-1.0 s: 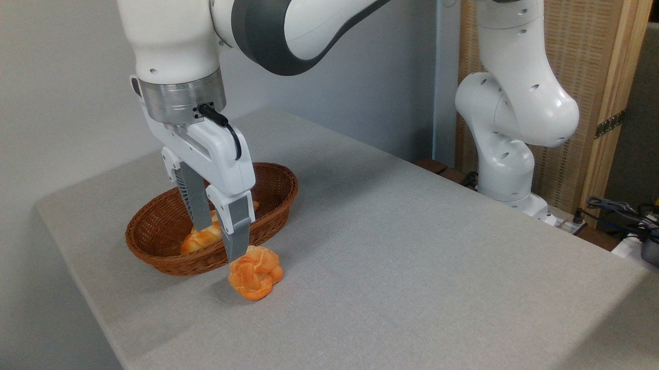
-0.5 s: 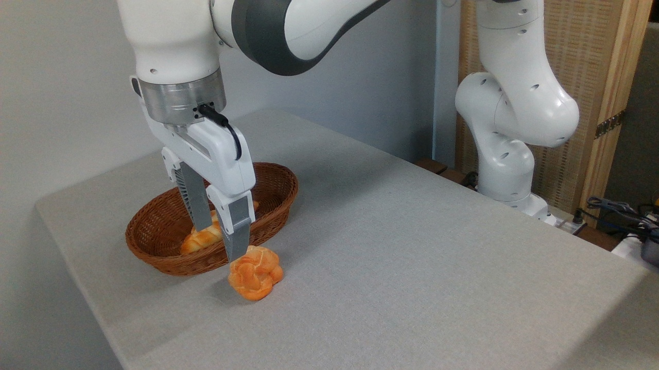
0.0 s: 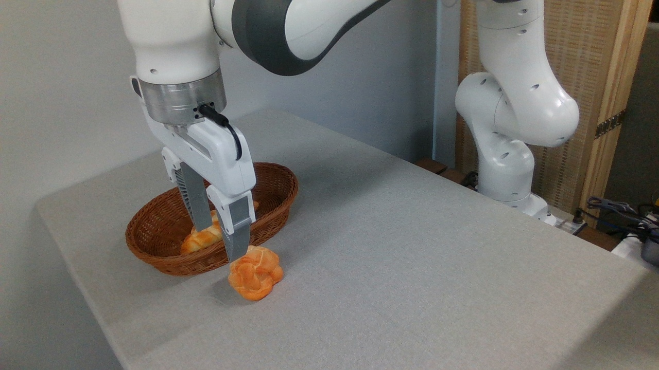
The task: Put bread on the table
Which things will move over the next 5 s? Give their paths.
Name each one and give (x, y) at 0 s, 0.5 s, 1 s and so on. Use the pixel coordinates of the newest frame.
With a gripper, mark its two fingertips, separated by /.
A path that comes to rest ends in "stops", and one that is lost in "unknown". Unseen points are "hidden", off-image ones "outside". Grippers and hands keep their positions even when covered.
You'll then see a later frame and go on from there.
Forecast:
long braided bread: (217, 228) (217, 228) (217, 228) (217, 228) (217, 228) (217, 228) (216, 228) (213, 228) (211, 228) (209, 226) (199, 217)
robot gripper: (204, 228)/(236, 259) (209, 227)/(241, 258) (207, 220)/(238, 249) (199, 208)/(229, 232) (200, 198)/(229, 218) (213, 201)/(239, 220) (216, 210)/(240, 229) (212, 214)/(232, 231) (213, 216)/(232, 231) (211, 214)/(230, 229) (203, 206)/(219, 220)

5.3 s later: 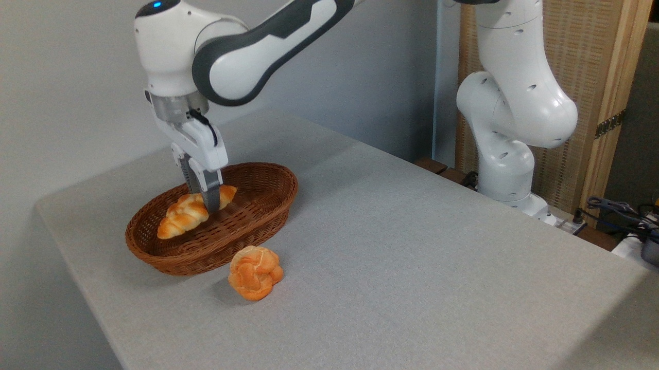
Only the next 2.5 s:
long braided bread: (194, 212) (221, 212) (249, 212) (273, 227) (294, 246) (302, 263)
robot gripper: (198, 200)/(213, 214) (224, 199)/(242, 213) (251, 198)/(271, 212) (271, 208)/(296, 224) (285, 220)/(316, 237) (283, 222)/(321, 242)

